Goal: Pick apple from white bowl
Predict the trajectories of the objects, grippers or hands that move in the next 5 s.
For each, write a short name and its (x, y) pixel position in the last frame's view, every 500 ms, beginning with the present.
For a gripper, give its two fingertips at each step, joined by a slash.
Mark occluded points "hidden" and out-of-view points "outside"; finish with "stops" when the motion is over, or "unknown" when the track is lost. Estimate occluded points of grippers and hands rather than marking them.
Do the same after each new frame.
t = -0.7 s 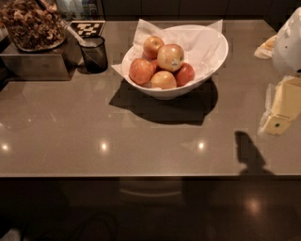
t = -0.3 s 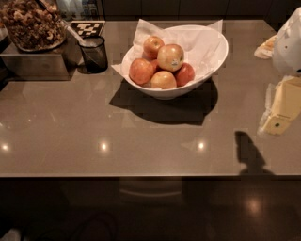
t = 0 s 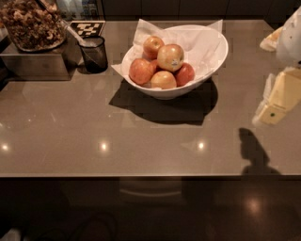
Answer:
robot gripper with yellow fingers: (255, 123)/(262, 46) (250, 84)/(274, 21) (240, 51)/(266, 0) (230, 43)/(254, 0) (214, 44)/(237, 4) (195, 49)/(216, 11) (176, 55)/(194, 20) (168, 61)/(183, 28) (162, 67)/(176, 34) (159, 73)/(172, 40) (159, 74)/(170, 45)

